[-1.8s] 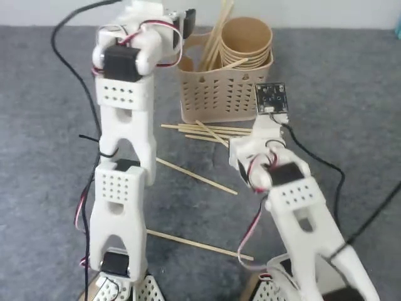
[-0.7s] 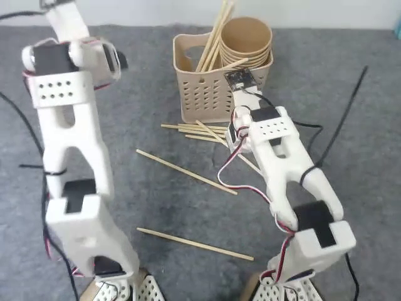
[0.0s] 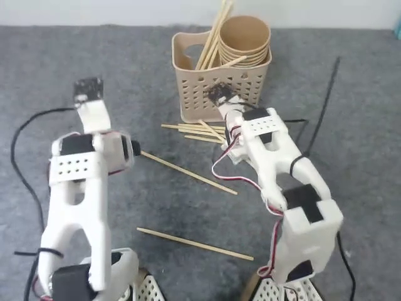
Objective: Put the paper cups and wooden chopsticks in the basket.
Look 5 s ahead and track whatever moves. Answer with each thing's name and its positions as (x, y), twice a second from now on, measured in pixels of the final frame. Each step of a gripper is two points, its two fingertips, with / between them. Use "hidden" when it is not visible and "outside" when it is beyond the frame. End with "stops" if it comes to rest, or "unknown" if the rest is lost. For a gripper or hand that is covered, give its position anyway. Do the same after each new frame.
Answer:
wooden chopstick: (232, 149) (227, 157) (230, 171) (233, 104) (236, 38) (234, 12) (223, 25) (216, 36) (215, 37) stops
wooden chopstick: (187, 172) (187, 172) (187, 172) (187, 172) (187, 172) (187, 172) (187, 172) (184, 174) (176, 179) (169, 183) (154, 184)
left gripper: (110, 150)/(139, 149) (113, 153)/(141, 151) (113, 154)/(142, 152) (122, 155)/(149, 148) (131, 156)/(157, 143) (136, 157)/(161, 142) (138, 159)/(162, 145) (140, 159)/(160, 150) (142, 157)/(156, 151) (145, 155)/(152, 153) (137, 145)/(143, 143)
right gripper: (229, 153)/(242, 144) (226, 159)/(231, 155) (223, 166)/(229, 162) (225, 97)/(231, 94) (226, 28)/(233, 27) (225, 0)/(233, 0) (216, 5)/(230, 4) (217, 15)/(242, 13) (229, 22)/(255, 20) (241, 28)/(268, 26) (250, 75)/(265, 73)

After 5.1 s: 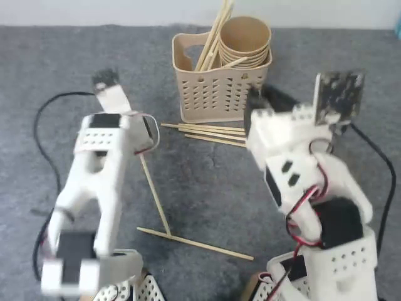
wooden chopstick: (151, 184) (130, 101) hidden (169, 6) hidden (209, 38) stops
wooden chopstick: (195, 244) (195, 244) (195, 244) (195, 244) (195, 244) (195, 244) (195, 244) (195, 244) (191, 235) (195, 149) (227, 46)
left gripper: (135, 143)/(141, 141) (109, 63)/(116, 58) (143, 1)/(150, 0) (161, 0)/(168, 0) (169, 0)/(186, 0) (116, 0)/(179, 0) (0, 41)/(51, 28) outside outside (0, 116)/(18, 94) (43, 129)/(74, 111)
right gripper: (252, 87)/(264, 85) (203, 195)/(222, 183) (206, 200)/(224, 187) (206, 200)/(224, 187) (204, 206)/(221, 193) (194, 237)/(206, 221) (183, 253)/(193, 235) (186, 247)/(190, 238) (189, 237)/(192, 232) (195, 156)/(200, 153) (221, 42)/(228, 41)

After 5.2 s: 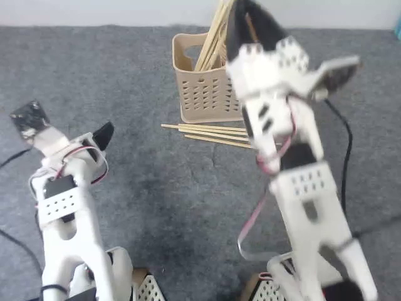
wooden chopstick: (246, 14) hidden hidden (204, 38) stops
left gripper: (72, 138)/(112, 122) (73, 136)/(112, 120) (101, 145)/(141, 131) (129, 152)/(171, 141) (130, 143)/(167, 131) (135, 127)/(159, 122) (151, 125)/(164, 123) (155, 126)/(166, 124) (159, 127)/(167, 125) stops
right gripper: (237, 0)/(244, 0) (221, 0)/(230, 0) (248, 28)/(269, 31) (279, 72)/(308, 78) (282, 138)/(300, 145) (266, 124)/(285, 132) (258, 111)/(277, 118) (255, 118)/(274, 123) (252, 126)/(271, 129) (258, 129)/(276, 133) (263, 132)/(280, 136)

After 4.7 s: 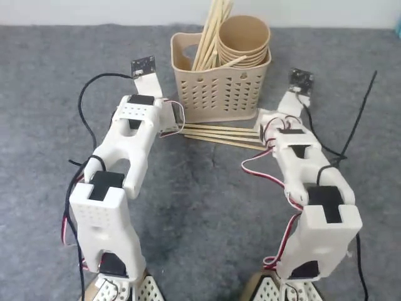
wooden chopstick: (231, 129) (231, 129) (231, 145) (232, 151) stops
wooden chopstick: (214, 131) (214, 132) (214, 140) (214, 143) (214, 143) (210, 149) (207, 160) (216, 160) (228, 180) stops
wooden chopstick: (231, 137) (231, 137) (230, 149) (229, 153) (229, 153) (222, 163) (212, 179) (193, 140) (208, 86) (242, 41) (204, 22)
wooden chopstick: (237, 144) (237, 144) (233, 155) (232, 159) (232, 159) (222, 170) (214, 183) (198, 144) (210, 90) (239, 45) (202, 24)
left gripper: (161, 129)/(167, 127) (159, 130)/(165, 128) (150, 133)/(162, 129) (135, 132)/(148, 127) (124, 128)/(137, 122) (123, 127)/(136, 121) (123, 127)/(136, 120) (114, 123)/(127, 116) stops
right gripper: (263, 129)/(280, 135) (263, 134)/(280, 137) (252, 156)/(270, 153) (242, 164)/(260, 155) (234, 171)/(250, 156) (229, 178)/(240, 164) (226, 189)/(229, 183) (232, 164)/(236, 159) (231, 114)/(237, 109) (230, 61)/(241, 60) (197, 21)/(206, 21)

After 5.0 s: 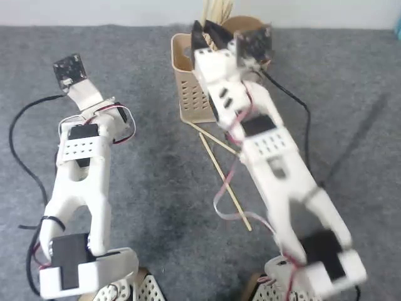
wooden chopstick: (226, 182) (226, 182) (226, 182) (226, 182) (226, 182) (226, 182) (226, 182) (226, 182) (225, 182) (218, 177) (213, 110)
wooden chopstick: (204, 22) (206, 32) (207, 38) stops
wooden chopstick: (202, 24) (203, 33) (202, 39) stops
left gripper: (114, 123)/(127, 116) (117, 124)/(129, 117) (134, 132)/(148, 127) (164, 158)/(180, 160) (193, 166)/(209, 186) (201, 170)/(205, 199) (213, 167)/(212, 200) (220, 166)/(218, 196) (222, 172)/(220, 191) (212, 175)/(211, 182) (194, 122)/(198, 126)
right gripper: (197, 21)/(206, 21) (191, 23)/(205, 21) (199, 24)/(217, 21) (281, 99)/(303, 99) (296, 133)/(308, 128) (302, 154)/(315, 149) (337, 180)/(348, 180) (392, 211)/(400, 214) stops

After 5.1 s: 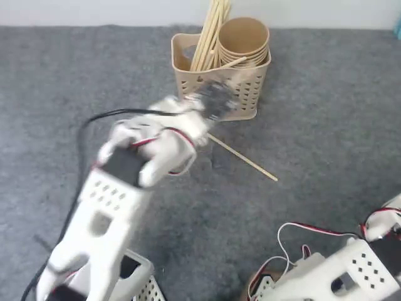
wooden chopstick: (232, 151) (232, 151) (232, 151) (232, 151) (232, 151) (232, 151) (231, 152) (229, 154) (212, 121) (198, 80) (207, 38)
wooden chopstick: (212, 97) (163, 27) (184, 18) (200, 39) stops
left gripper: (190, 111)/(195, 115) (159, 24)/(166, 24) (176, 4)/(189, 5) (164, 20)/(203, 24) (101, 44)/(143, 41) (78, 111)/(117, 102) (90, 140)/(125, 132) (89, 136)/(124, 128) stops
right gripper: (393, 213)/(400, 216) (388, 206)/(398, 209) (372, 196)/(385, 199) (347, 187)/(362, 190) (297, 175)/(313, 173) (266, 171)/(282, 164) (245, 172)/(257, 159) (243, 169)/(249, 163) (232, 145)/(238, 141) (220, 110)/(227, 106) (208, 47)/(216, 46)

